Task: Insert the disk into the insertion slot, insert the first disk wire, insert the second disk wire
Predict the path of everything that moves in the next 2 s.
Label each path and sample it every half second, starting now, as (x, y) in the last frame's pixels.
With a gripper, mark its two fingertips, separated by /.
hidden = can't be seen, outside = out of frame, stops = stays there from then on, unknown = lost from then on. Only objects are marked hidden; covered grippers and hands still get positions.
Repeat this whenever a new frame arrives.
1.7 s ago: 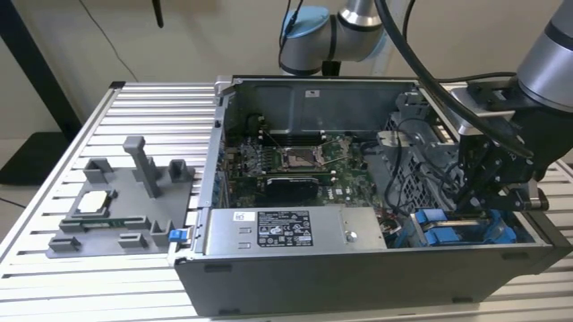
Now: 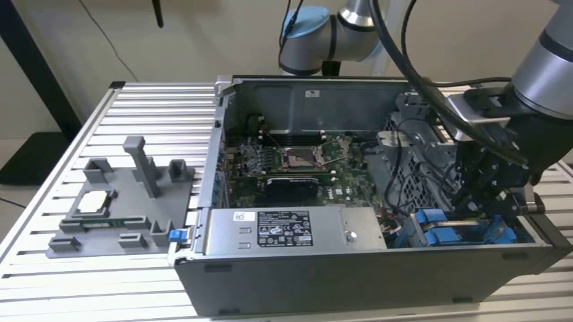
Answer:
gripper: (453, 183)/(478, 226) (455, 171)/(487, 224) (461, 162)/(495, 216) (466, 155)/(502, 209) (468, 151)/(505, 205)

